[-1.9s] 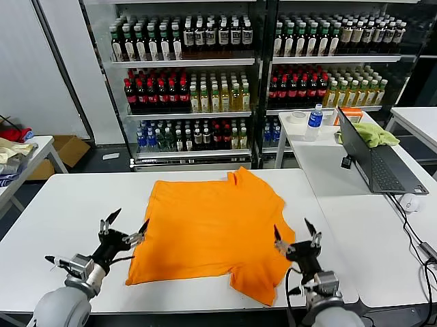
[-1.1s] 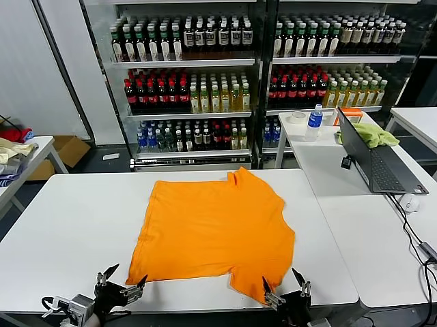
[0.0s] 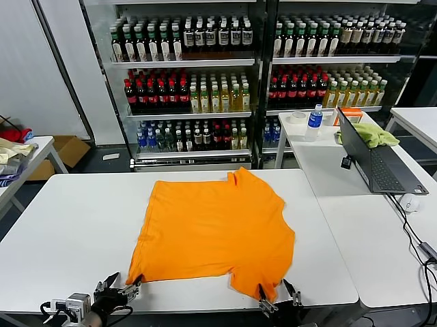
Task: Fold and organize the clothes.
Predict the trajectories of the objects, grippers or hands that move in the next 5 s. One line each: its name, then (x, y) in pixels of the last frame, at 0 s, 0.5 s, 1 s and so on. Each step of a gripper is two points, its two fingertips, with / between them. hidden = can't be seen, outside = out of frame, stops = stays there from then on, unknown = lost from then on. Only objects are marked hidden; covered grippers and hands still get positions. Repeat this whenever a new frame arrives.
orange T-shirt: (216, 230) (216, 230) (219, 236) (222, 243) (223, 241) (223, 233) (222, 230) stops
robot's left gripper: (119, 276)/(140, 277) (133, 279)/(137, 279) (137, 277)/(138, 277) (132, 291)/(134, 291) (143, 266)/(144, 267) (142, 248)/(143, 249) (143, 242)/(144, 242) (144, 239)/(145, 239) (137, 238)/(146, 240) (131, 248)/(153, 253) (132, 256)/(154, 260)
robot's right gripper: (279, 282)/(261, 286) (269, 282)/(266, 283) (282, 279)/(279, 279) (291, 289)/(289, 289) (292, 259)/(290, 259) (280, 243)/(278, 243) (280, 240)/(278, 241) (282, 238)/(280, 238) (290, 238)/(277, 241) (314, 248)/(287, 252) (309, 257)/(289, 258)

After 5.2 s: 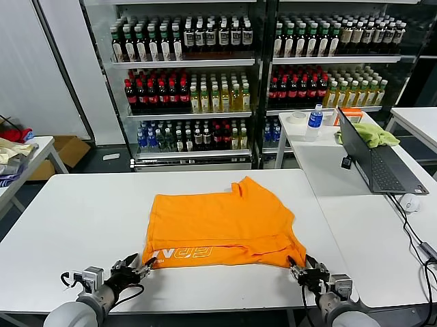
orange T-shirt: (222, 228) (223, 233) (224, 239) (221, 247) (218, 250) stops
robot's left gripper: (136, 258)/(153, 261) (145, 261)/(147, 262) (143, 271)/(144, 272) (133, 283)/(134, 284) (125, 284)/(136, 288) (119, 249)/(145, 257) (126, 219)/(150, 224) (135, 207)/(156, 211) (135, 208)/(156, 212) (137, 211)/(153, 214) (146, 214)/(150, 215)
robot's right gripper: (304, 257)/(290, 258) (299, 259)/(297, 259) (303, 269)/(301, 269) (303, 279)/(301, 279) (314, 271)/(298, 274) (318, 232)/(290, 237) (296, 202)/(271, 206) (274, 190)/(252, 193) (265, 191)/(244, 194) (257, 194)/(241, 196) (249, 197)/(245, 198)

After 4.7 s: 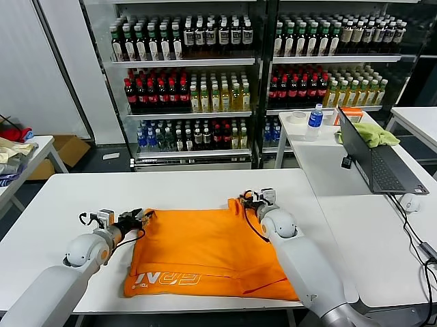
orange T-shirt: (216, 251) (215, 251) (215, 251) (215, 254) (215, 259) (215, 261) stops
robot's left gripper: (140, 212)/(152, 214) (148, 214)/(150, 214) (147, 213)/(148, 213) (144, 217)/(145, 217) (142, 228)/(143, 229) (141, 239)/(143, 239) (140, 242)/(141, 243) (138, 246)/(143, 247) (122, 240)/(142, 243) (120, 255)/(146, 256) (122, 259)/(149, 258)
robot's right gripper: (253, 195)/(241, 197) (249, 197)/(248, 198) (255, 198)/(254, 198) (264, 208)/(263, 208) (270, 221)/(268, 221) (275, 230)/(273, 231) (275, 237)/(273, 237) (278, 241)/(271, 242) (299, 246)/(275, 247) (306, 247)/(278, 249) (307, 249)/(280, 251)

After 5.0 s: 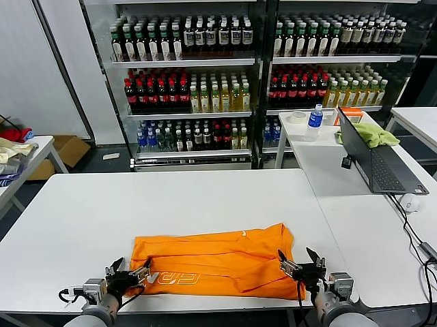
orange T-shirt: (214, 264) (214, 264) (214, 264) (191, 262) (153, 259) (115, 257) (130, 258) (139, 258) (142, 258) stops
robot's left gripper: (122, 259)/(149, 258) (132, 257)/(145, 256) (141, 259)/(143, 259) (117, 252)/(118, 252) (51, 239)/(53, 239) (44, 226)/(46, 226) (99, 230)/(101, 230) (134, 233)/(136, 233) (155, 231)/(157, 232) (166, 230)/(175, 232) (130, 222)/(155, 226)
robot's right gripper: (307, 249)/(280, 251) (307, 252)/(279, 253) (307, 252)/(279, 253) (307, 246)/(279, 248) (305, 239)/(278, 240) (309, 233)/(282, 235) (312, 233)/(285, 234) (313, 233)/(285, 234) (313, 233)/(285, 234) stops

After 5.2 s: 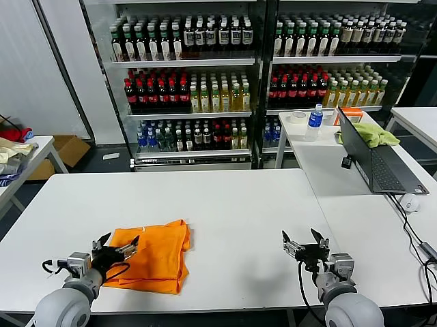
orange T-shirt: (143, 258) (143, 258) (142, 257) (140, 255) (84, 250) (63, 249) (103, 252) (143, 258) (150, 261) stops
robot's left gripper: (112, 232)/(139, 235) (99, 248)/(126, 247) (110, 248)/(124, 248) (118, 240)/(119, 240) (68, 231)/(70, 231) (21, 215)/(23, 215) (135, 233)/(137, 233) (178, 237)/(184, 239) (167, 221)/(189, 229) (97, 203)/(126, 210) (78, 200)/(109, 207)
robot's right gripper: (312, 230)/(284, 231) (313, 230)/(285, 231) (312, 230)/(285, 231) (313, 229)/(285, 230) (312, 227)/(284, 228) (314, 222)/(286, 223) (318, 225)/(290, 226) (318, 225)/(289, 227) (296, 219)/(269, 222) (229, 232)/(204, 239) (207, 247)/(183, 254)

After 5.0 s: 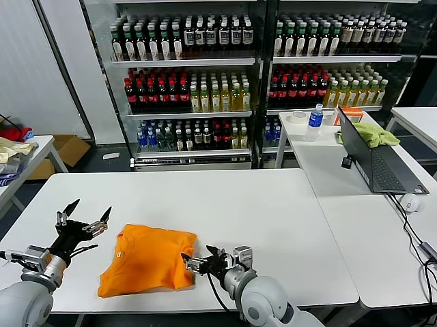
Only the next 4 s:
orange T-shirt: (150, 261) (150, 261) (150, 261) (176, 253) (202, 246) (221, 242) (226, 243) stops
robot's left gripper: (78, 200)/(109, 207) (76, 200)/(106, 206) (76, 201)/(107, 207) (78, 201)/(108, 207) (86, 200)/(116, 207) (102, 203)/(130, 211) (112, 200)/(139, 209) (122, 196)/(148, 206) (128, 196)/(154, 205)
robot's right gripper: (207, 247)/(183, 254) (199, 254)/(179, 260) (184, 262)/(179, 264) (193, 259)/(191, 260) (229, 228)/(227, 228) (256, 235)/(254, 235) (276, 237)/(265, 239) (320, 206)/(292, 209) (325, 194)/(296, 199)

